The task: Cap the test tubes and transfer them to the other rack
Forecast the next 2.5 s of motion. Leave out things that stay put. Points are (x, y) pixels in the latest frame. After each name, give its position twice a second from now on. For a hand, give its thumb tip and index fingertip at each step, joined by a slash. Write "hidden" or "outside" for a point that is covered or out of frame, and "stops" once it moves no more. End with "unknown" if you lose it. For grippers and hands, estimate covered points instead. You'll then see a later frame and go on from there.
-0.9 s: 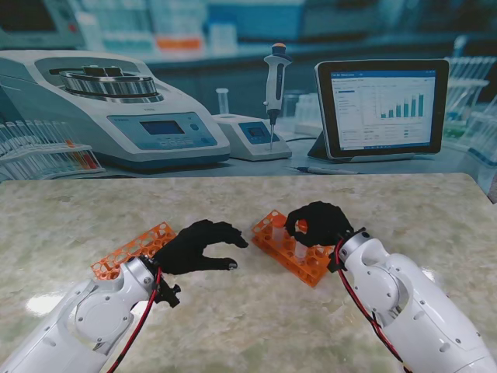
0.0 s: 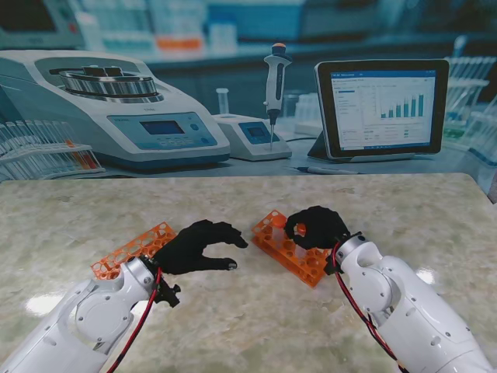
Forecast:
left robot hand: (235, 266)/(246, 246) (235, 266)/(246, 246) (235, 264)/(246, 246) (230, 259)/(242, 241) (233, 262)/(243, 245) (226, 264)/(235, 247)
right robot hand: (295, 239)/(290, 235) (291, 246)/(287, 237) (290, 241)/(290, 228) (293, 249)/(291, 233) (286, 274)/(282, 256) (283, 282)/(280, 265)

